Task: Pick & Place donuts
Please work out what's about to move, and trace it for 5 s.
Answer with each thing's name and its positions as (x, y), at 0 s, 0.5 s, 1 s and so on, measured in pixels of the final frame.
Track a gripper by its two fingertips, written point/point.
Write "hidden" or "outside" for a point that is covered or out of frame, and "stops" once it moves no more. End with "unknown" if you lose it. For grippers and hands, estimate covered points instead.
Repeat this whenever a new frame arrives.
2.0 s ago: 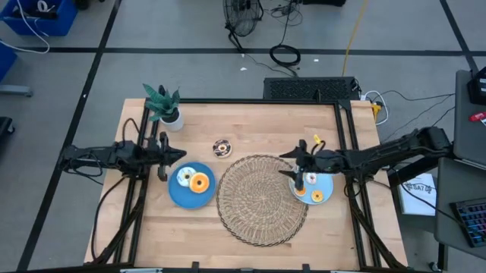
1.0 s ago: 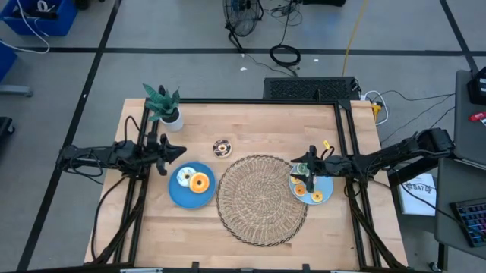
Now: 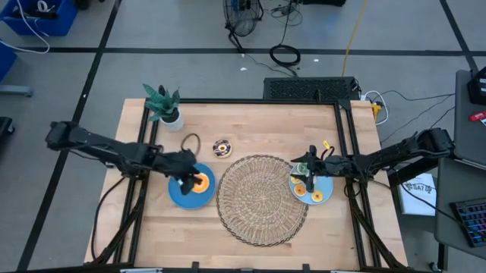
green-iced donut with orange underside: (199, 183) (199, 181) (199, 181) (200, 182) (207, 190) (208, 192) (209, 194) (210, 196) (213, 188) (215, 180) (217, 171)
dark blue plate: (191, 185) (191, 185) (191, 185) (191, 185) (197, 190) (198, 191) (198, 192) stops
large white-iced donut: (187, 177) (187, 177) (187, 177) (187, 177) (193, 181) (194, 182) (195, 183) (197, 184) hidden hidden hidden
robot's left gripper: (201, 173)/(203, 180) (194, 176)/(198, 185) (196, 176)/(199, 183) (191, 172)/(194, 177) (201, 184)/(203, 188) (211, 189)/(211, 193) (209, 185)/(211, 189) (209, 187)/(212, 196) (214, 195)/(214, 196) (216, 176)/(216, 176) (219, 167)/(219, 168)

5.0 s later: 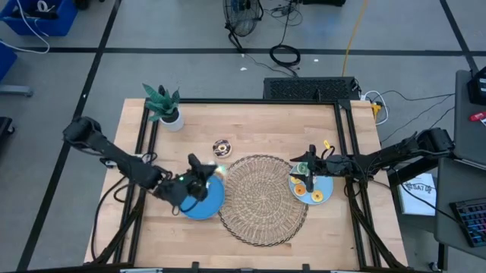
green-iced donut with orange underside: (217, 171) (229, 156) (238, 150) (241, 157) (240, 160) (241, 160) (240, 160) (239, 160) (237, 164) (235, 168) (228, 190)
robot's left gripper: (219, 167)/(219, 168) (225, 143)/(225, 144) (241, 150)/(241, 150) (241, 157)/(242, 158) (236, 161)/(238, 162) (237, 158)/(239, 159) (238, 155)/(239, 156) (237, 156)/(239, 159) (230, 166)/(232, 168) (223, 169)/(225, 172) (203, 146)/(204, 147)
robot's right gripper: (291, 174)/(292, 162) (291, 174)/(292, 162) (290, 166)/(291, 153) (271, 166)/(271, 153) (250, 161)/(248, 147) (250, 169)/(244, 149) (249, 172)/(243, 152) (243, 171)/(238, 154) (239, 168)/(237, 162) (237, 169)/(236, 166) (232, 185)/(232, 182)

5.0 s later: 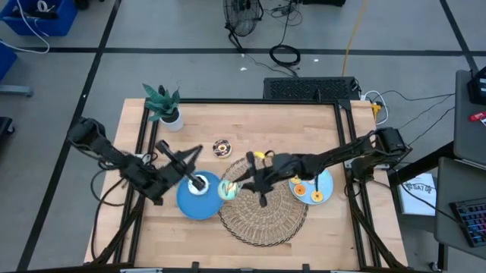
green-iced donut with orange underside: (228, 190) (212, 201) (211, 206) (211, 202) (216, 193) stops
robot's left gripper: (203, 146)/(204, 147) (196, 135)/(197, 137) (198, 133)/(199, 135) (198, 133)/(200, 134) (199, 134)/(199, 134) (197, 133)/(200, 135) (197, 130)/(200, 133) (198, 127)/(201, 130) stops
robot's right gripper: (232, 185)/(232, 182) (216, 196)/(215, 194) (215, 202)/(214, 200) (215, 203)/(212, 192) (223, 195)/(221, 182) (220, 165)/(220, 152) (225, 162)/(228, 147) (226, 157)/(230, 143) (224, 155)/(228, 141) stops

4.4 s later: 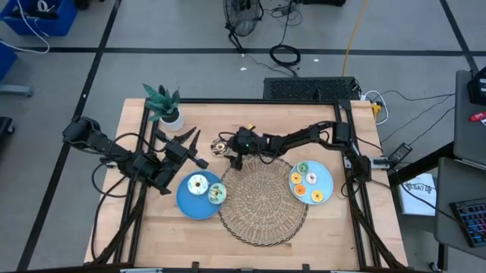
chocolate-iced donut: (219, 148) (219, 148) (218, 148) (217, 149) (214, 149) (213, 149) (213, 149) (211, 149) (209, 149) (220, 150) (238, 152)
robot's right gripper: (224, 155)/(228, 142) (223, 156)/(226, 142) (221, 153)/(224, 143) (222, 151)/(224, 146) (222, 150)/(222, 149) (222, 160)/(223, 149) (221, 156)/(224, 143) (216, 157)/(219, 144) (214, 154)/(216, 145) (214, 151)/(214, 150) (228, 155)/(228, 154)

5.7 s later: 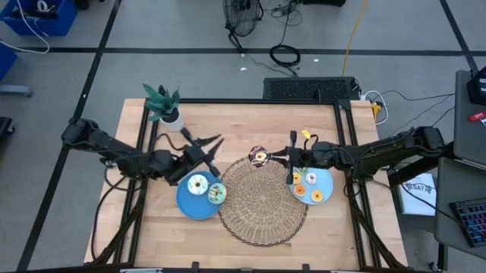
chocolate-iced donut: (258, 156) (258, 158) (257, 161) (257, 161) (259, 162) (258, 161) (259, 162) (249, 166) (232, 173) (212, 193) (201, 210)
robot's left gripper: (221, 133)/(224, 137) (235, 150)/(236, 155) (242, 151)/(245, 167) (247, 155)/(248, 170) (255, 156)/(256, 170) (254, 154)/(256, 167) (255, 161)/(255, 164) (255, 162)/(255, 163) (233, 166)/(233, 167) (206, 194)/(206, 195) (196, 213)/(196, 214)
robot's right gripper: (267, 155)/(267, 154) (266, 156)/(266, 156) (265, 159)/(265, 159) (265, 159)/(265, 159) (265, 159)/(265, 159) (265, 159)/(265, 159) (265, 160)/(265, 159) (265, 166)/(266, 155) (282, 165)/(282, 151) (286, 163)/(286, 149) (286, 163)/(286, 149)

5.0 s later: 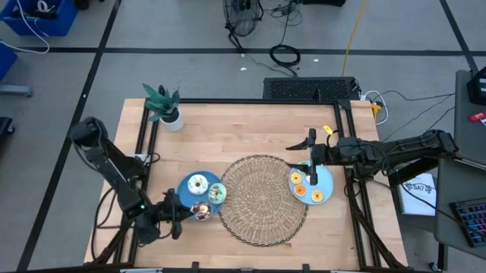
robot's left gripper: (196, 213)/(196, 214) (194, 210)/(195, 212) (196, 203)/(199, 210) (193, 202)/(197, 216) (191, 174)/(194, 191) (187, 146)/(190, 163) (190, 144)/(192, 159) stops
robot's right gripper: (286, 163)/(286, 149) (286, 162)/(287, 149) (286, 163)/(286, 149) (286, 163)/(286, 149) (289, 162)/(289, 148) (306, 159)/(306, 145) (315, 164)/(313, 151) (315, 168)/(313, 155) (309, 174)/(306, 161) stops

